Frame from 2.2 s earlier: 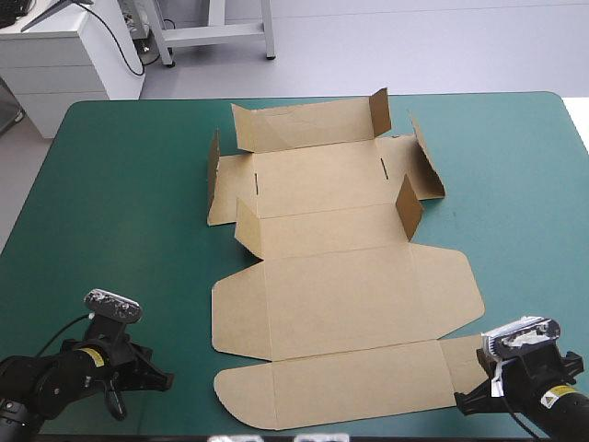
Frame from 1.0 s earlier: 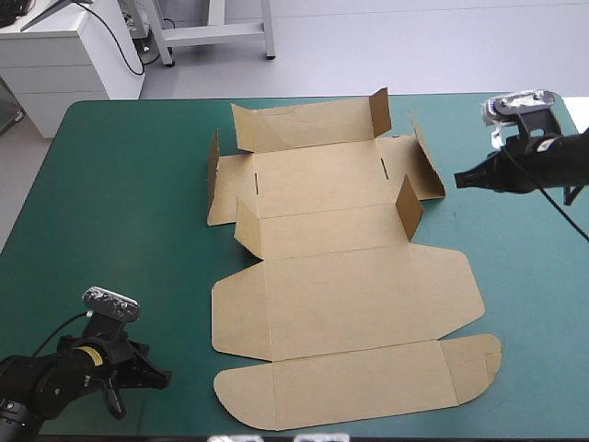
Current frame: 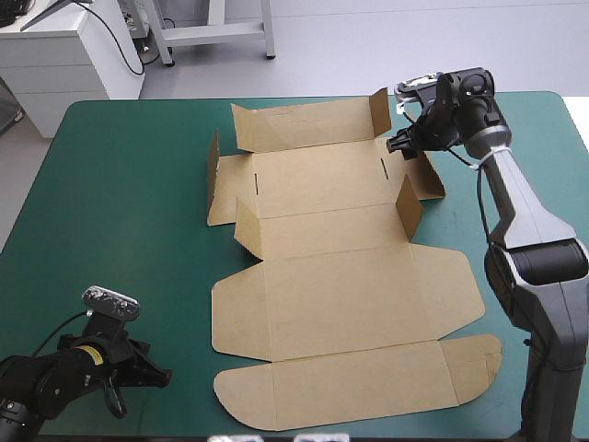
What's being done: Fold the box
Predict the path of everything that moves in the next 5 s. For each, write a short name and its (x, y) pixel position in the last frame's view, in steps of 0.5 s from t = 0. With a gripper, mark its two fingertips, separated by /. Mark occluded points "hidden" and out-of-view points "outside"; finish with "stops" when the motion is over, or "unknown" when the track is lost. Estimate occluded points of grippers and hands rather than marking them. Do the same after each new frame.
brown cardboard box: (342, 264) (342, 264) (342, 264) (337, 261) (340, 263) (345, 271) (334, 272) (327, 272) stops
right gripper: (407, 157)/(433, 153) (416, 158)/(432, 155) (425, 159)/(431, 157) (405, 133)/(410, 130) (353, 122)/(356, 118) (300, 144)/(301, 140) (273, 157)/(273, 152) (256, 163)/(256, 158) (255, 166)/(254, 151) (307, 140)/(312, 119) (396, 102)/(412, 87)

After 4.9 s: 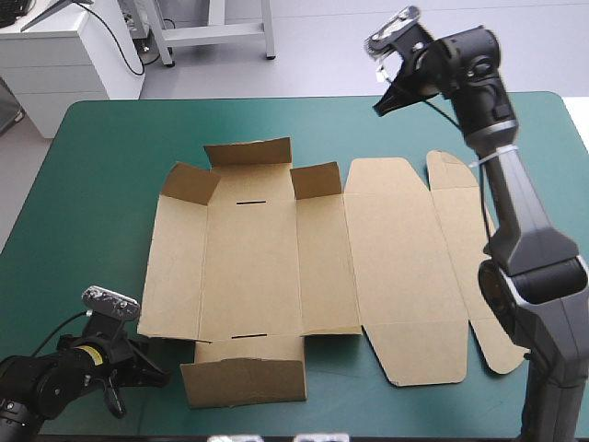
left gripper: (144, 347)/(148, 351) (144, 346)/(148, 349) (144, 344)/(148, 347) (143, 339)/(147, 343) (137, 330)/(141, 334) (131, 321)/(134, 325) (123, 270)/(127, 275) (138, 251)/(147, 263) (126, 262)/(136, 273) (128, 276)/(138, 282) (159, 293)/(169, 286)
right gripper: (389, 94)/(406, 78) (438, 156)/(452, 143) (481, 221)/(493, 212) (496, 292)/(504, 285) (503, 310)/(510, 304) (510, 329)/(516, 323) stops

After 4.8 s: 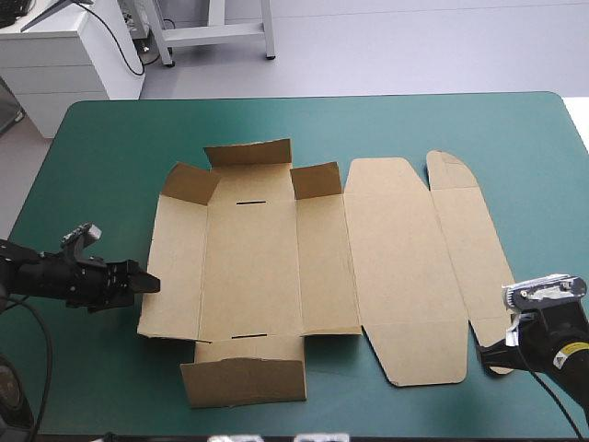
brown cardboard box: (327, 272) (327, 272) (324, 260) (321, 248) (359, 235) (341, 289) (335, 299) (330, 305) (325, 311) (320, 310) (317, 308)
left gripper: (150, 292)/(160, 285) (176, 295)/(186, 287) (175, 268)/(183, 263) (173, 239)/(178, 239) (203, 164)/(207, 167) (291, 157)/(292, 160) (294, 165)/(295, 169) (290, 175)/(291, 179) (289, 185)/(290, 188) (284, 185)/(285, 189) (276, 183)/(277, 187)
right gripper: (509, 331)/(515, 325) (508, 331)/(514, 326) (508, 331)/(514, 326) (508, 331)/(514, 325) (508, 330)/(514, 324) (508, 330)/(514, 324) (509, 328)/(515, 322) (509, 326)/(516, 320) (510, 318)/(516, 312) (499, 275)/(505, 269) (476, 200)/(483, 195)

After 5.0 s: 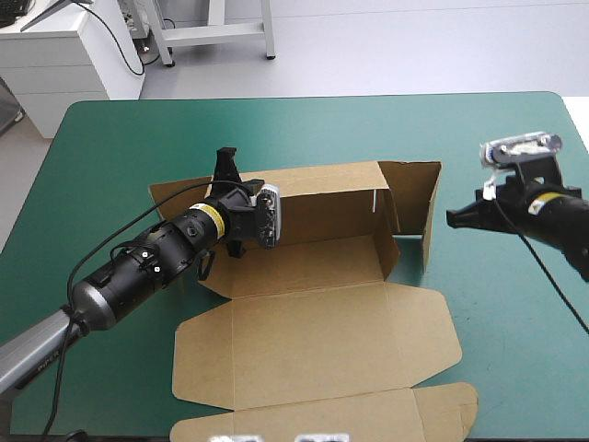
right gripper: (476, 199)/(482, 193) (423, 135)/(429, 131) (416, 162)/(421, 161) (408, 185)/(413, 183) (400, 207)/(404, 205) (391, 226)/(395, 223) (377, 230)/(380, 228) (363, 235)/(366, 232) (356, 243)/(360, 239) (360, 255)/(368, 245) (359, 256)/(378, 233)

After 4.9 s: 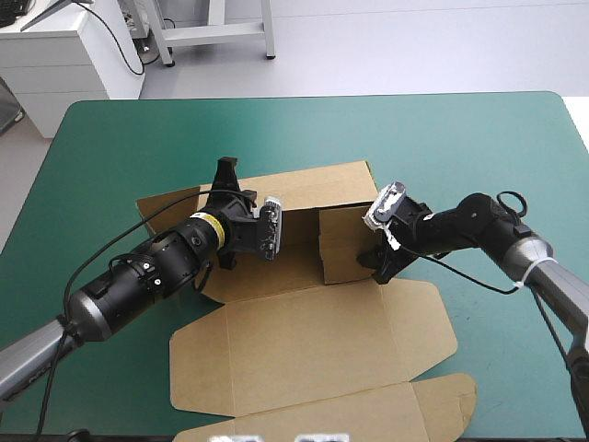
brown cardboard box: (309, 311) (309, 311) (311, 313) (320, 316) (338, 313) (356, 310) (365, 301) (368, 289) stops
left gripper: (271, 193)/(271, 197) (270, 194)/(270, 204) (276, 202)/(272, 236) (280, 204)/(269, 258) (218, 171)/(217, 211) (157, 138)/(166, 165) (129, 130)/(141, 148) (121, 139)/(134, 150) (118, 142)/(131, 152) (122, 155)/(132, 162) (133, 215)/(140, 222)
right gripper: (357, 259)/(377, 234) (366, 243)/(379, 231) (365, 240)/(374, 232) (368, 235)/(375, 230) (389, 231)/(395, 226) (409, 226)/(416, 222) (416, 219)/(423, 216) (415, 211)/(421, 208) (409, 187)/(432, 184) (412, 175)/(437, 171) (406, 191)/(434, 183)

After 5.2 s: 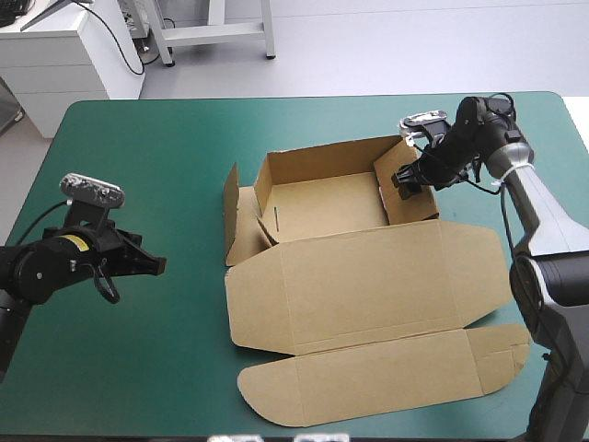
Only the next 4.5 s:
brown cardboard box: (369, 285) (370, 285) (383, 283) (401, 266) (413, 255) (415, 251) (414, 247) (403, 238) (393, 229) (389, 224)
left gripper: (137, 239)/(144, 245) (147, 253)/(153, 258) (150, 252)/(156, 257) (148, 237)/(154, 242) (165, 225)/(170, 230) (210, 217)/(214, 221) (249, 208)/(251, 213) (256, 197)/(258, 203) (264, 186)/(265, 193) (266, 178)/(268, 185)
right gripper: (403, 197)/(433, 188) (413, 195)/(420, 192) (418, 179)/(425, 176) (449, 158)/(455, 154) (469, 144)/(474, 140) (473, 143)/(478, 139) (474, 141)/(479, 137) (461, 135)/(467, 132) (449, 130)/(455, 126) (445, 127)/(451, 123)

